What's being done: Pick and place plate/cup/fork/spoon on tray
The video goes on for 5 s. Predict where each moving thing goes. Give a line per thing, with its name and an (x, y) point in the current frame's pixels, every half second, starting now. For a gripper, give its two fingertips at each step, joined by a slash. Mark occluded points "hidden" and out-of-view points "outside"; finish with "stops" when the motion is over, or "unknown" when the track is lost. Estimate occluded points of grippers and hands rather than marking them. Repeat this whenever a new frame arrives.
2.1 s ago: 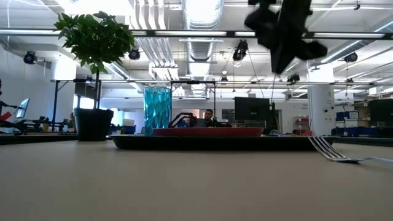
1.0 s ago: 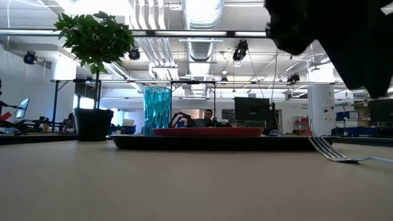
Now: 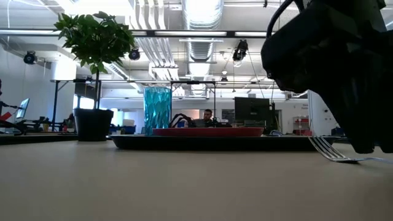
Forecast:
silver metal fork: (361, 157) (359, 157) (346, 143) (313, 83) (282, 57) (288, 99) (292, 126) (292, 134) (290, 134) (292, 138) (290, 139)
robot's right gripper: (343, 193)/(370, 198) (351, 216)/(379, 220) outside (293, 105)/(293, 105) (270, 79)/(270, 79) (264, 122)/(264, 122) (273, 150)/(273, 150) (277, 157)/(277, 157) (275, 156)/(275, 156) (278, 161)/(278, 161) (273, 160)/(274, 160)

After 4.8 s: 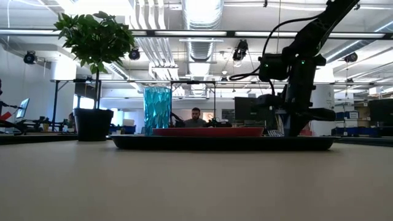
robot's left gripper: outside outside outside outside outside outside outside outside outside (73, 11)/(69, 9) (90, 35)/(88, 33)
robot's right gripper: (276, 161)/(276, 161) (273, 160)/(274, 161) (264, 153)/(268, 155) (228, 78)/(230, 80) outside outside outside outside (362, 8)/(355, 13) (355, 28)/(349, 31) (319, 74)/(315, 76)

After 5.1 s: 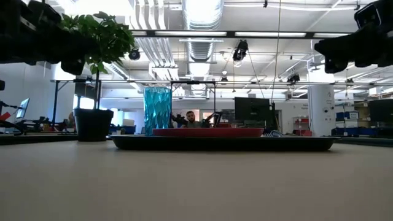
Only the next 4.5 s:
robot's left gripper: (95, 42)/(94, 41) (98, 62)/(96, 60) stops
robot's right gripper: (316, 76)/(313, 77) (313, 90)/(310, 91) stops

